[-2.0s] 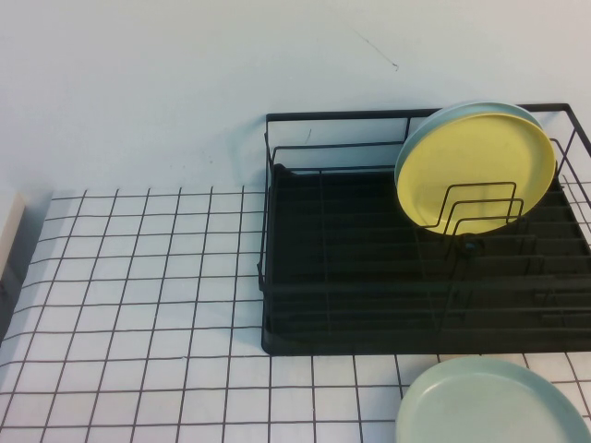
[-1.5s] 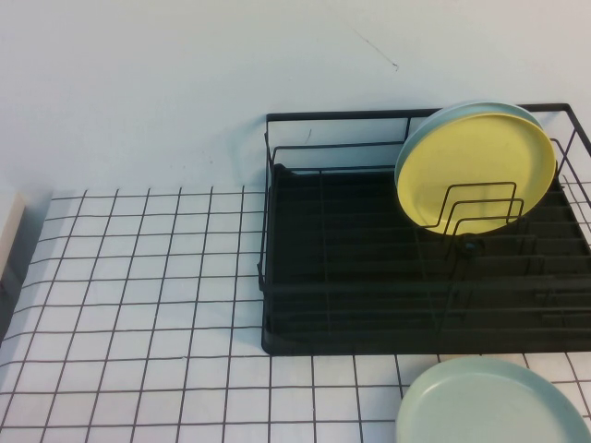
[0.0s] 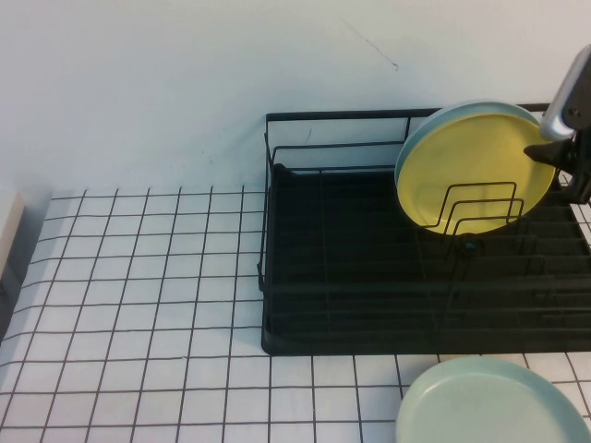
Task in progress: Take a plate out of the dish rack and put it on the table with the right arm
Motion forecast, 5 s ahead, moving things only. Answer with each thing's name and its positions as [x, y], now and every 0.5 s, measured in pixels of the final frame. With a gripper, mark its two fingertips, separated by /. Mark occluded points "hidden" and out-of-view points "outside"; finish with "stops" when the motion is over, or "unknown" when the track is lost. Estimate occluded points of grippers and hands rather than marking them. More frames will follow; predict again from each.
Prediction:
yellow plate: [476, 174] [473, 164] [471, 155] [495, 226] [525, 317] [513, 357] [502, 398] [495, 423] stops
right gripper: [525, 150]/[552, 190] [524, 132]/[546, 177] [523, 114]/[540, 163] outside outside outside outside [576, 365]/[569, 353] outside outside outside

